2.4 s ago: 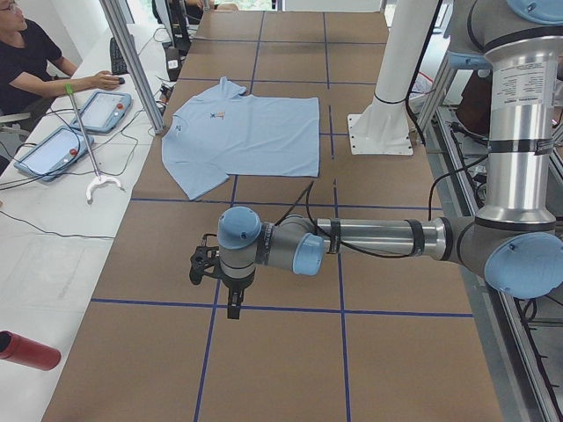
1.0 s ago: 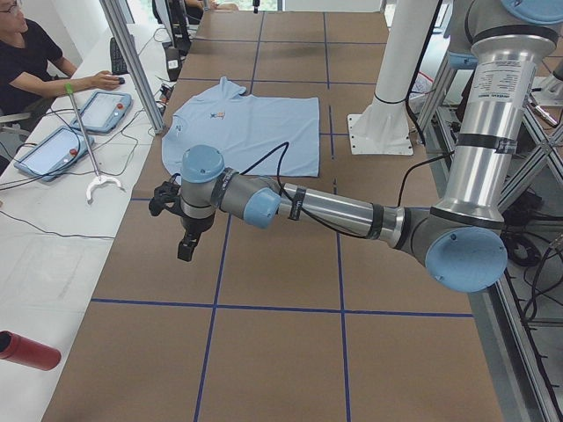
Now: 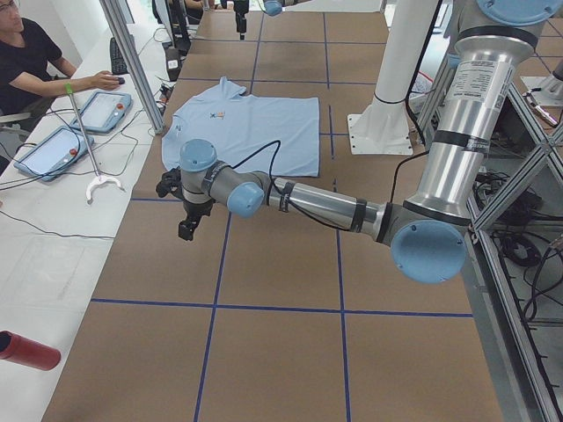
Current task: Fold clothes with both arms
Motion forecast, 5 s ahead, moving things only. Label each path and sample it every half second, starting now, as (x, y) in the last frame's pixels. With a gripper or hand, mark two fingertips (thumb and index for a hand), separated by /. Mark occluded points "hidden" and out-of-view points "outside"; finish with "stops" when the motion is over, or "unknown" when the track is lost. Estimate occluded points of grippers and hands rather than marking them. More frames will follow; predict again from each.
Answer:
human hand on the right: (112, 76)/(120, 78) (112, 76)/(120, 78) (112, 76)/(120, 78) (112, 76)/(120, 78) (112, 76)/(120, 78) (112, 76)/(120, 78) (112, 76)/(120, 78) (112, 76)/(120, 78) (112, 76)/(120, 78) (107, 75)/(115, 78) (99, 75)/(107, 77)
robot's right gripper: (242, 42)/(239, 35) (230, 63)/(229, 55) (227, 76)/(226, 69) (224, 81)/(224, 73) (226, 83)/(225, 76) (225, 83)/(225, 79) (225, 82)/(225, 81) (225, 82)/(225, 82) (223, 81)/(223, 81) (219, 103)/(220, 103) (207, 102)/(207, 102)

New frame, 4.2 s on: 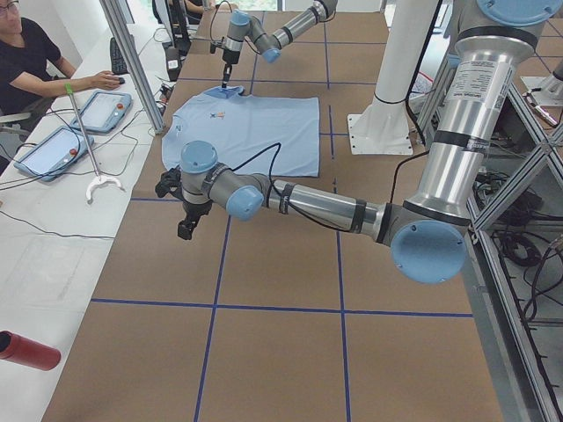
human hand on the right: (112, 76)/(120, 78) (104, 75)/(112, 78) (96, 75)/(104, 77) (89, 75)/(96, 77) (54, 96)/(60, 99) (24, 113)/(30, 117) (20, 113)/(25, 116) (23, 104)/(27, 108) (40, 82)/(45, 84) (61, 68)/(67, 70) (91, 73)/(98, 74)
robot's left gripper: (189, 237)/(205, 215) (187, 238)/(203, 215) (187, 238)/(203, 216) (187, 238)/(203, 216) (186, 235)/(200, 211) (185, 230)/(196, 206) (185, 229)/(196, 205) (185, 228)/(197, 204) (186, 225)/(198, 201) stops
robot's right gripper: (224, 89)/(224, 89) (214, 107)/(214, 107) (205, 100)/(205, 100) (203, 105)/(204, 101) (203, 107)/(206, 97) (216, 109)/(218, 97) (221, 105)/(222, 95) (225, 103)/(222, 92) (230, 105)/(224, 95) (232, 107)/(228, 101) (235, 109)/(230, 104)

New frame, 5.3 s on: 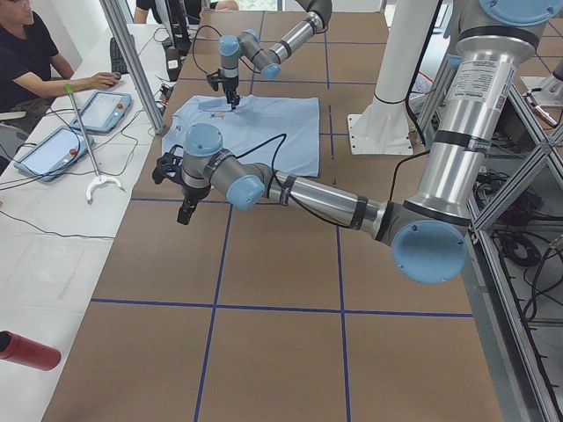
robot's left gripper: (185, 221)/(198, 198) (184, 220)/(197, 196) (184, 218)/(197, 195) (183, 217)/(196, 193) (183, 217)/(196, 193) (183, 217)/(196, 193) (183, 217)/(195, 193) (183, 218)/(195, 194) (181, 212)/(193, 191) (195, 200)/(202, 181) (190, 200)/(197, 183)
robot's right gripper: (234, 110)/(230, 105) (234, 113)/(230, 108) (235, 114)/(232, 109) (234, 112)/(233, 111) (232, 111)/(232, 111) (232, 111)/(232, 110) (236, 111)/(233, 108) (237, 111)/(233, 107) (233, 105)/(227, 95) (230, 82)/(227, 71) (229, 64)/(228, 53)

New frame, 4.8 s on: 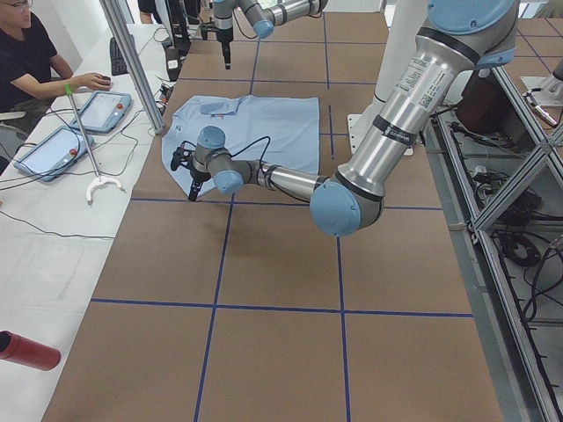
robot's left gripper: (192, 199)/(199, 181) (189, 200)/(195, 183) (188, 201)/(193, 186) (188, 201)/(192, 191) (189, 199)/(191, 195) (190, 193)/(190, 193) (189, 167)/(189, 167) (201, 138)/(201, 138) (202, 137)/(202, 137) (200, 137)/(201, 131) (210, 141)/(213, 123)
robot's right gripper: (229, 70)/(228, 60) (227, 58)/(227, 47) (227, 55)/(226, 45) (227, 57)/(227, 46) (229, 60)/(228, 49) (230, 62)/(229, 51) (231, 63)/(229, 52) (231, 64)/(230, 53) (234, 68)/(233, 57) (235, 69)/(234, 58) (239, 67)/(238, 56)

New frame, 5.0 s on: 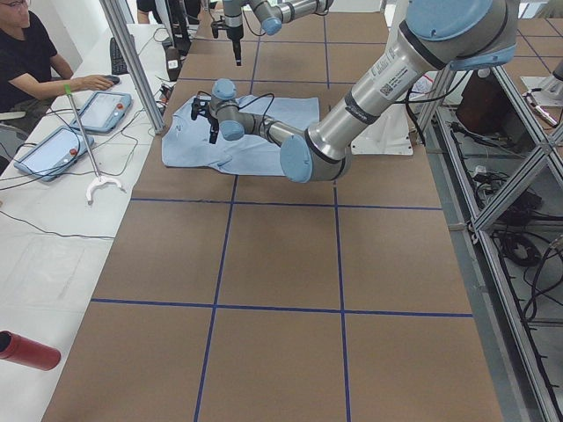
black computer mouse: (111, 80) (109, 78) (107, 77) (105, 75) (108, 77) (111, 77) (112, 70) (113, 64) (105, 67) (105, 72) (109, 75)
human hand on the right: (105, 76)/(114, 83) (104, 74)/(113, 81) (102, 71)/(111, 80) (101, 68)/(109, 78) (102, 72)/(111, 79) (103, 73)/(113, 78) (105, 68)/(116, 73) (106, 62)/(119, 69) (99, 62)/(112, 72) (101, 66)/(111, 77) (103, 69)/(112, 79)
robot's left gripper: (211, 142)/(214, 124) (229, 153)/(234, 135) (239, 150)/(245, 132) (248, 154)/(254, 136) stops
robot's right gripper: (240, 67)/(239, 56) (267, 75)/(267, 64) (302, 90)/(303, 80) (315, 100)/(316, 90) (316, 105)/(317, 95) stops

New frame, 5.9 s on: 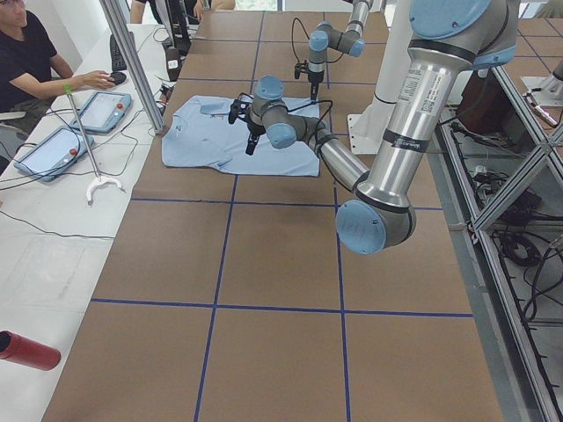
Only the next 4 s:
robot's left gripper: (249, 154)/(255, 135) (249, 154)/(255, 135) (249, 154)/(256, 135) (278, 154)/(279, 134) (321, 159)/(315, 142) (327, 169)/(320, 154) (320, 173)/(314, 158) (318, 177)/(313, 164) (317, 176)/(313, 165)
robot's right gripper: (314, 105)/(315, 100) (316, 104)/(316, 102) (314, 102)/(314, 102) (312, 98)/(312, 98) (309, 97)/(309, 96) stops

